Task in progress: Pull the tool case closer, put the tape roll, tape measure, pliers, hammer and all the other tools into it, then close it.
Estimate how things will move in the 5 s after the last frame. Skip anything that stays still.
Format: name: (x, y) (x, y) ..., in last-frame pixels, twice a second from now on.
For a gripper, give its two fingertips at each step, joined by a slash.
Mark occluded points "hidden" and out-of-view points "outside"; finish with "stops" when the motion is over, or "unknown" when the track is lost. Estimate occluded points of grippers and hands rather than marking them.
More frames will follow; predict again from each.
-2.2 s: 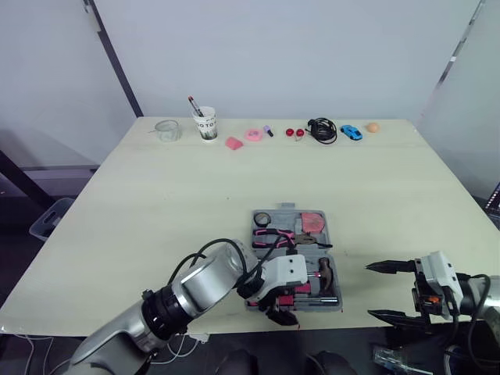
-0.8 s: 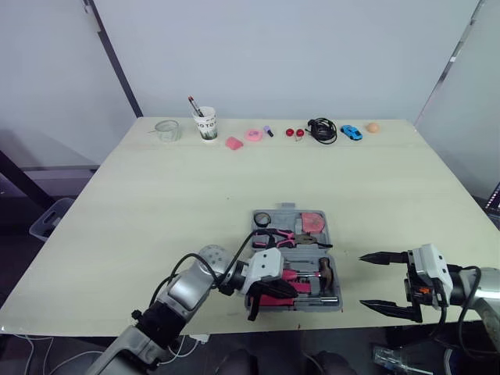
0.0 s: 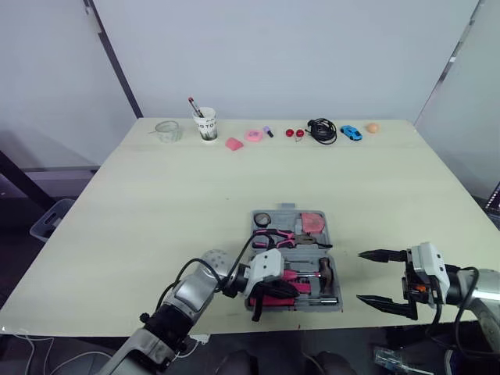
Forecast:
grey tool case: (292, 260) (292, 260) (292, 260) (292, 260) (292, 260) (292, 260) (292, 260) (292, 260) (292, 261) (294, 265) (295, 273)
pink and black pliers: (284, 239) (284, 239) (284, 239) (284, 239) (284, 239) (284, 239) (284, 239) (284, 239) (284, 240) (285, 244) (285, 249)
pink-handled hammer: (294, 276) (294, 276) (294, 276) (294, 276) (294, 276) (294, 276) (294, 276) (294, 276) (294, 277) (295, 281) (297, 288)
pink-handled bit driver: (290, 301) (290, 301) (290, 301) (290, 301) (290, 301) (290, 301) (290, 301) (290, 301) (290, 302) (291, 307) (293, 316)
pink bit holder: (280, 288) (280, 288) (280, 288) (280, 288) (280, 288) (280, 288) (280, 288) (280, 288) (281, 290) (282, 295) (283, 302)
clear tester screwdriver: (281, 262) (281, 262) (281, 262) (281, 262) (281, 262) (281, 262) (281, 262) (281, 262) (282, 263) (282, 268) (284, 274)
left gripper: (300, 293)/(298, 295) (253, 240)/(251, 244) (184, 262)/(204, 272) (156, 268)/(184, 282) (183, 247)/(205, 266) (223, 253)/(225, 255) (244, 255)/(245, 256) (250, 253)/(251, 255) (254, 253)/(254, 255) (255, 256)/(255, 258) (255, 263)/(255, 265)
right gripper: (358, 255)/(356, 296) (370, 240)/(357, 269) (402, 253)/(382, 275) (418, 262)/(394, 280) (387, 245)/(369, 266) (352, 248)/(350, 250) (331, 252)/(330, 254) (329, 252)/(328, 254) (327, 253)/(326, 254) (326, 255)/(326, 257) (327, 261)/(327, 262)

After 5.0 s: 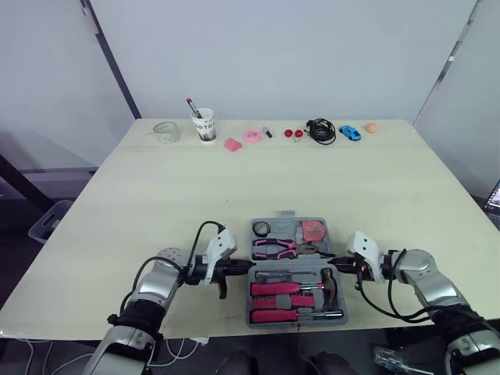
grey tool case: (295, 273) (295, 273) (294, 276) (292, 276) (291, 277) (291, 277) (290, 277) (289, 277) (288, 274) (289, 278) (291, 283)
black tape roll: (261, 229) (261, 230) (259, 232) (257, 232) (257, 232) (257, 232) (255, 232) (255, 233) (253, 229) (253, 238) (253, 248)
pink tape measure: (313, 230) (312, 231) (312, 233) (310, 233) (309, 233) (309, 233) (308, 233) (307, 233) (306, 229) (314, 237) (321, 247)
left gripper: (255, 263)/(255, 265) (255, 265)/(255, 267) (254, 267)/(254, 269) (253, 267)/(253, 269) (234, 262)/(237, 265) (263, 277)/(264, 280) (274, 295)/(274, 299) (274, 296)/(274, 300) (273, 296)/(273, 300) (251, 296)/(252, 300) (230, 297)/(231, 300)
right gripper: (327, 261)/(327, 262) (327, 262)/(327, 263) (326, 264)/(326, 266) (328, 265)/(328, 267) (348, 246)/(345, 253) (337, 219)/(324, 230) (321, 224)/(309, 230) (312, 228)/(302, 228) (306, 229)/(297, 227) (309, 229)/(305, 232) (312, 230)/(315, 237)

